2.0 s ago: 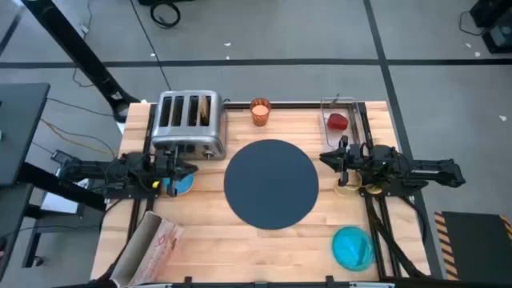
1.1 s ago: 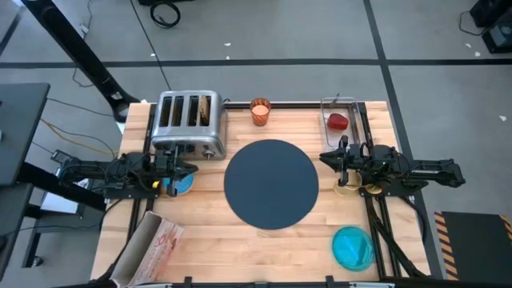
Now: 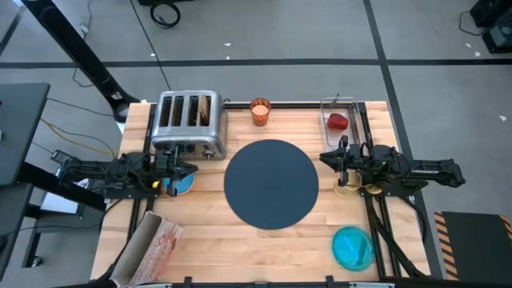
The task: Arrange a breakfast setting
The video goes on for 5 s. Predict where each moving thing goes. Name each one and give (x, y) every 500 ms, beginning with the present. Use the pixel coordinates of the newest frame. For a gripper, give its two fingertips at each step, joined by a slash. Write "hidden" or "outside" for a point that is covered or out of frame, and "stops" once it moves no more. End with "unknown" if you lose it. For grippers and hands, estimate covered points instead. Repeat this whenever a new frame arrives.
robot's left gripper: (199, 167)/(199, 169) (199, 167)/(199, 169) (196, 158)/(196, 160) (192, 150)/(192, 152) (193, 151)/(193, 152) (187, 173)/(187, 173) (182, 178)/(187, 181) (186, 184)/(193, 189) (186, 186)/(193, 192) (188, 189)/(189, 190) (191, 192)/(192, 192)
robot's right gripper: (318, 157)/(318, 154) (318, 157)/(318, 154) (324, 141)/(324, 139) (324, 130)/(325, 128) (311, 113)/(312, 111) (291, 138)/(292, 134) (286, 160)/(290, 150) (284, 161)/(288, 151) (282, 160)/(286, 150) (279, 161)/(282, 150) (285, 164)/(286, 151)

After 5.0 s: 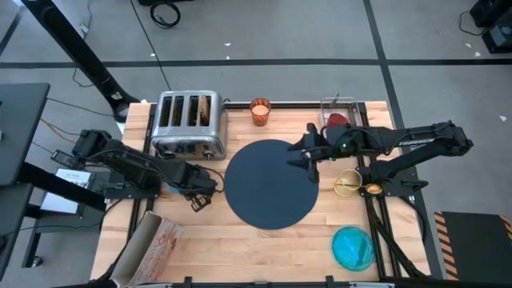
small blue bowl: (178, 178) (206, 182) (233, 177) (258, 175) (268, 178) (270, 178) stops
robot's left gripper: (191, 192)/(192, 192) (205, 199)/(204, 200) (226, 191)/(226, 192) (252, 188)/(252, 189) (262, 191)/(261, 192) (263, 190)/(262, 191) (263, 189)/(262, 191) (263, 189)/(262, 191) (264, 189)/(262, 192) (264, 185)/(261, 191) (238, 187)/(236, 194)
robot's right gripper: (285, 164)/(286, 151) (280, 186)/(281, 174) (282, 202)/(284, 191) (303, 194)/(306, 183) (304, 195)/(307, 184) (300, 197)/(303, 187) (298, 195)/(302, 185) (298, 195)/(302, 185) (299, 196)/(302, 185) (298, 192)/(301, 180) (298, 188)/(299, 176)

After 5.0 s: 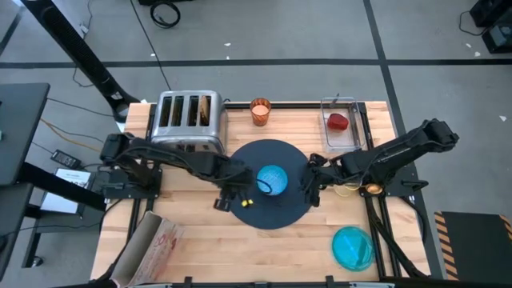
robot's left gripper: (238, 187)/(236, 194) (213, 196)/(213, 203) (214, 189)/(214, 196) (226, 189)/(227, 195) (235, 187)/(235, 194) (234, 188)/(235, 194) (237, 185)/(238, 191) (219, 199)/(222, 205) (168, 253)/(171, 259) (129, 275)/(136, 279) (143, 259)/(151, 262)
robot's right gripper: (298, 188)/(299, 176) (289, 189)/(289, 177) (283, 192)/(284, 180) (284, 190)/(285, 179) (284, 188)/(284, 177) (281, 188)/(282, 176) (285, 180)/(286, 168) (288, 186)/(292, 175) (288, 204)/(290, 192) (293, 225)/(292, 212) (292, 227)/(292, 214)

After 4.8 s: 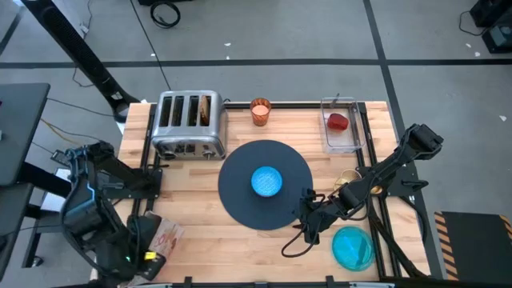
pink cereal box: (148, 252) (148, 252) (149, 251) (176, 234) (216, 207) (234, 193) (237, 190) (240, 188) (244, 185) (246, 183) (251, 179)
robot's left gripper: (138, 266)/(146, 270) (148, 254)/(157, 258) (153, 249)/(155, 250) (178, 241)/(178, 241) (205, 214)/(205, 214) (215, 199)/(215, 199) (224, 195)/(224, 195) (229, 194)/(229, 194) (231, 191)/(231, 191) (232, 189)/(232, 189) (236, 187)/(236, 187)
robot's right gripper: (292, 227)/(292, 214) (291, 227)/(291, 214) (289, 237)/(287, 223) (280, 231)/(277, 215) (299, 201)/(297, 183) (294, 199)/(289, 186) (283, 195)/(274, 180) (277, 190)/(268, 175) (282, 183)/(271, 167) (285, 173)/(272, 159) (285, 171)/(276, 161)

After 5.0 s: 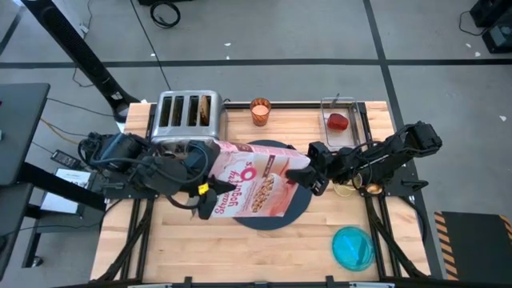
pink cereal box: (251, 179) (252, 179) (251, 179) (258, 168) (284, 176) (332, 213) (346, 218) (329, 194) (319, 179) (316, 172) (314, 173)
robot's left gripper: (236, 187)/(236, 187) (236, 187)/(236, 187) (224, 177)/(225, 186) (191, 162)/(187, 176) (206, 155)/(206, 169) (238, 146)/(240, 158) (265, 162)/(270, 171) (237, 173)/(242, 181) (232, 181)/(237, 188) stops
robot's right gripper: (285, 171)/(276, 161) (285, 171)/(277, 163) (286, 172)/(279, 165) (293, 161)/(287, 154) (324, 155)/(316, 147) (371, 191)/(358, 185) (386, 203)/(373, 196) (355, 187)/(350, 178) (343, 177)/(342, 168) (338, 177)/(339, 168) (335, 182)/(336, 173)

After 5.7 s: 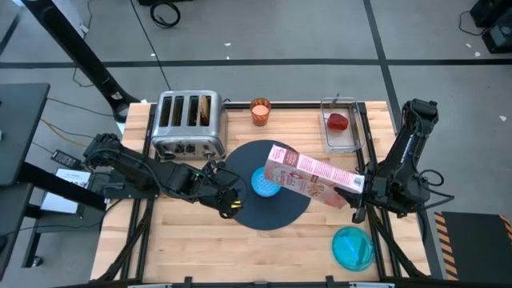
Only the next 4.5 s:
pink cereal box: (313, 176) (303, 182) (302, 181) (301, 180) (298, 177) (295, 176) (293, 174) stops
robot's left gripper: (237, 183)/(241, 190) (239, 184)/(243, 191) (240, 188)/(244, 195) (242, 188)/(247, 195) (242, 188)/(247, 195) (241, 189)/(246, 196) (241, 189)/(246, 196) (241, 193)/(245, 200) stops
robot's right gripper: (333, 186)/(335, 177) (323, 189)/(324, 180) (324, 183)/(325, 174) (323, 182)/(323, 173) (319, 177)/(319, 168) (316, 177)/(317, 168) (316, 173)/(317, 164) (312, 174)/(312, 164) stops

